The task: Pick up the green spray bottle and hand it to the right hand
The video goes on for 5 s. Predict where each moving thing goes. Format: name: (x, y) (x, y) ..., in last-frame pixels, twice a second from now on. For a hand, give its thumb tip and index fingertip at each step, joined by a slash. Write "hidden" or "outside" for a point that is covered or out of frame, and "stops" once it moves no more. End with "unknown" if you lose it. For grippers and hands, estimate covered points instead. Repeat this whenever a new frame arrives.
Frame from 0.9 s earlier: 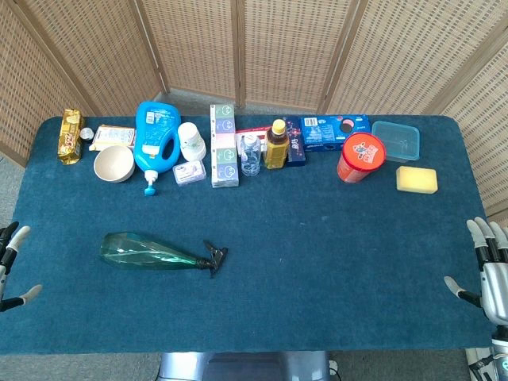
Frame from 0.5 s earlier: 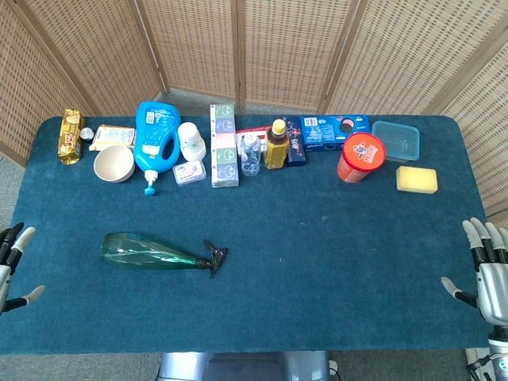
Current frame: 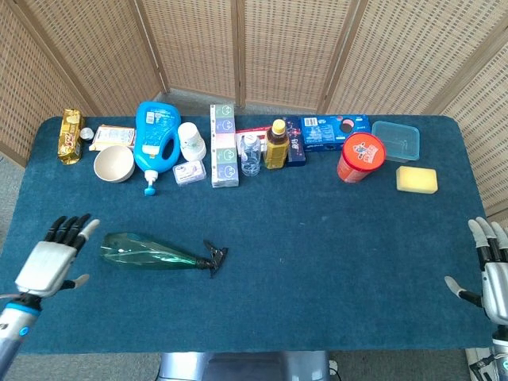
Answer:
green spray bottle: (157, 253) (157, 253) (157, 253) (158, 253) (168, 250) (177, 248) (197, 239) (225, 240) (248, 242) (252, 243) (254, 247)
left robot hand: (88, 276)/(98, 221) (122, 273)/(140, 222) (131, 274)/(150, 225) (133, 274)/(146, 232) (146, 271)/(154, 229) (168, 270)/(173, 223) (194, 264)/(199, 214) (220, 268)/(228, 219) (241, 271)/(252, 222) (248, 273)/(257, 224) (251, 276)/(261, 229)
right robot hand: (446, 278)/(471, 221) (452, 276)/(479, 220) (454, 276)/(484, 219) (454, 276)/(483, 219) (438, 277)/(463, 217) (385, 283)/(388, 206) (329, 294)/(311, 206) (304, 275)/(287, 193) (288, 273)/(269, 187) (275, 271)/(258, 183) (271, 260)/(256, 217)

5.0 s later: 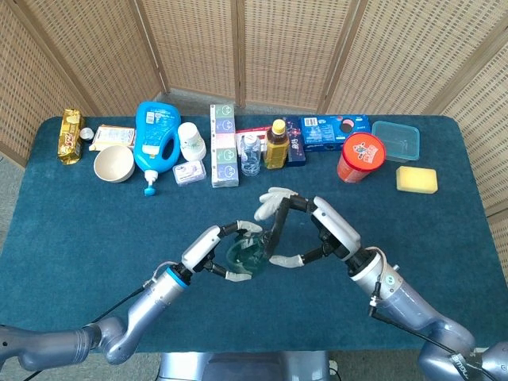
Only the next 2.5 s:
green spray bottle: (254, 247) (258, 250) (261, 248) (271, 251) (284, 249) (293, 250)
left robot hand: (251, 276)/(261, 229) (252, 279)/(263, 228) (241, 271)/(244, 204) (221, 263)/(225, 202) (168, 250)/(166, 186) (85, 257)/(72, 193)
right robot hand: (271, 260)/(256, 217) (271, 256)/(271, 232) (275, 255)/(276, 234) (283, 255)/(286, 235) (293, 256)/(297, 236) (300, 257)/(305, 238)

